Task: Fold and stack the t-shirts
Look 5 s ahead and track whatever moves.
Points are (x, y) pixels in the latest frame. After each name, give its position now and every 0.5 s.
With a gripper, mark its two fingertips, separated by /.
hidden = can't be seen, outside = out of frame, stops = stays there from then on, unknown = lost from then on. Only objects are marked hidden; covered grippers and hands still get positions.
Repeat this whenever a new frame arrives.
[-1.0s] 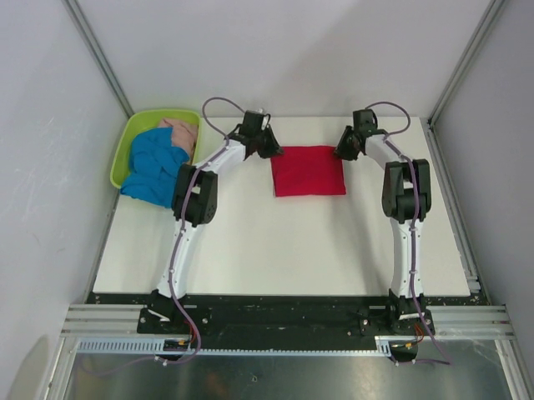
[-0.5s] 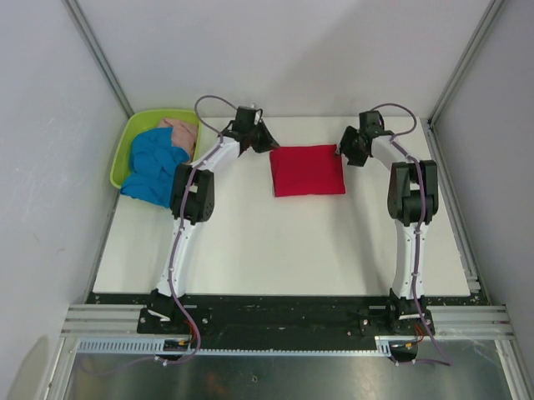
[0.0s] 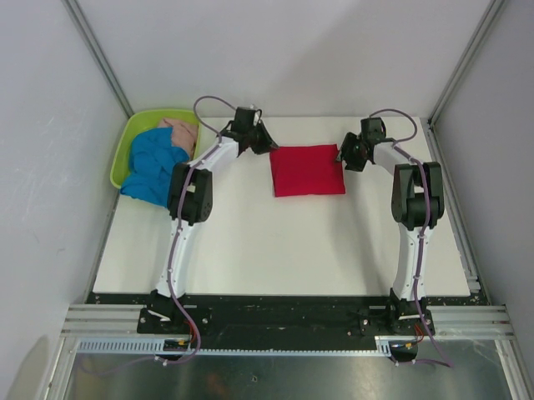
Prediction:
folded red t-shirt: (308, 171) (308, 171) (318, 175) (344, 187) (383, 217) (399, 238) stops
robot's left gripper: (277, 148)/(278, 148) (274, 148)/(274, 148) (272, 149)/(272, 149) (275, 162)/(275, 162) (288, 171)/(288, 171) (290, 176)/(290, 176) (289, 179)/(289, 179) (283, 189)/(284, 189) (281, 192)/(281, 192) (277, 194)/(279, 194) (245, 197)/(270, 194)
robot's right gripper: (334, 163)/(345, 168) (333, 165)/(340, 168) (341, 171)/(341, 171) (378, 197)/(378, 197) (417, 232)/(417, 232) (422, 263)/(422, 266) (424, 244)/(427, 267) (362, 212)/(379, 227) (347, 212)/(364, 224) (351, 207)/(369, 219) (310, 190)/(335, 200)

